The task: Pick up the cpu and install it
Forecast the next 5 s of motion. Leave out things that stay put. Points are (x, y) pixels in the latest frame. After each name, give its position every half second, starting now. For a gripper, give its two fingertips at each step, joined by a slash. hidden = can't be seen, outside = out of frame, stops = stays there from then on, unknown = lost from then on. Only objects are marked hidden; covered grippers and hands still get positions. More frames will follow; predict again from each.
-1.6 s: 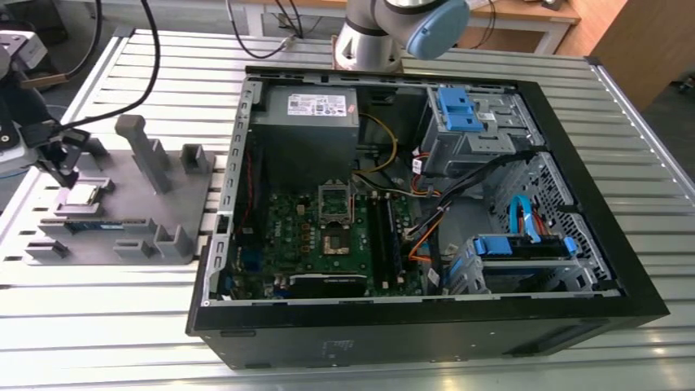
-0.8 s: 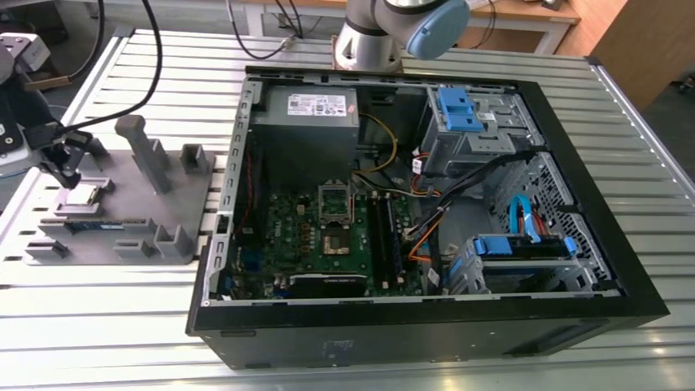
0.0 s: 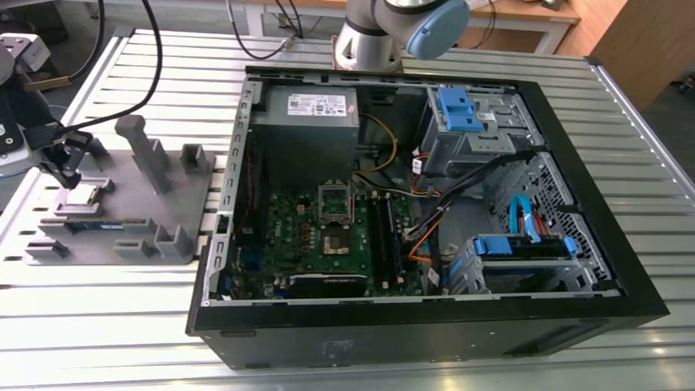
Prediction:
gripper: (79, 196)/(78, 196) (79, 196)/(78, 196) (86, 196)/(71, 196) (92, 195)/(64, 195) (98, 194)/(55, 194) (98, 194)/(55, 194) (100, 195)/(56, 195) (103, 198)/(60, 199) (106, 200)/(64, 201) stops

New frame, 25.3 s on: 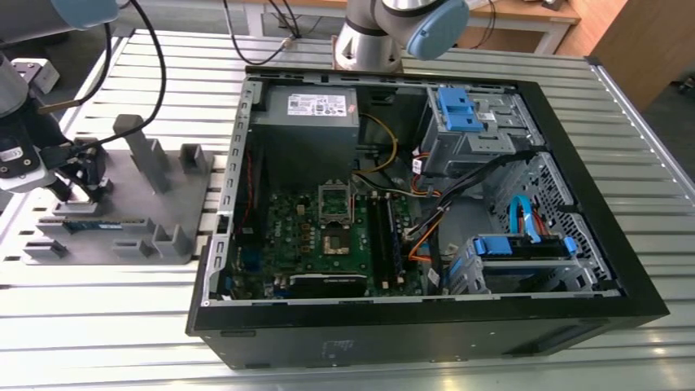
silver square CPU: (79, 194) (78, 193) (76, 191) (75, 189) (73, 187) (73, 187) (73, 187) (72, 186) (69, 183) (66, 180) (64, 176)
gripper: (101, 208)/(75, 209) (101, 208)/(75, 209) (101, 207)/(75, 208) (98, 204)/(71, 205) (95, 201)/(68, 202) (94, 200)/(67, 200) (94, 200)/(67, 200) (94, 200)/(67, 200) (92, 197)/(65, 198) (89, 193)/(61, 194) (86, 190)/(58, 191)

